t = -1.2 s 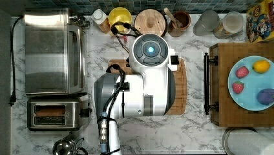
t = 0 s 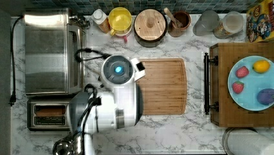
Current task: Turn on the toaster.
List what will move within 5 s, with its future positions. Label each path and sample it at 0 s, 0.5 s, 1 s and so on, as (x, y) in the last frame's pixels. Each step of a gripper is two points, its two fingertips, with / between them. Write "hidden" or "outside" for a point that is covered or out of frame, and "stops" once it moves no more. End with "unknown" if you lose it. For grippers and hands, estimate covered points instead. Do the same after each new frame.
gripper: (118, 86)/(114, 84) (103, 100)/(99, 100) (96, 108)/(92, 108) (88, 120)/(84, 120) (83, 121)/(79, 121) (88, 116)/(84, 116) (89, 115)/(86, 115) (92, 114)/(88, 114) (93, 111)/(90, 111) stops

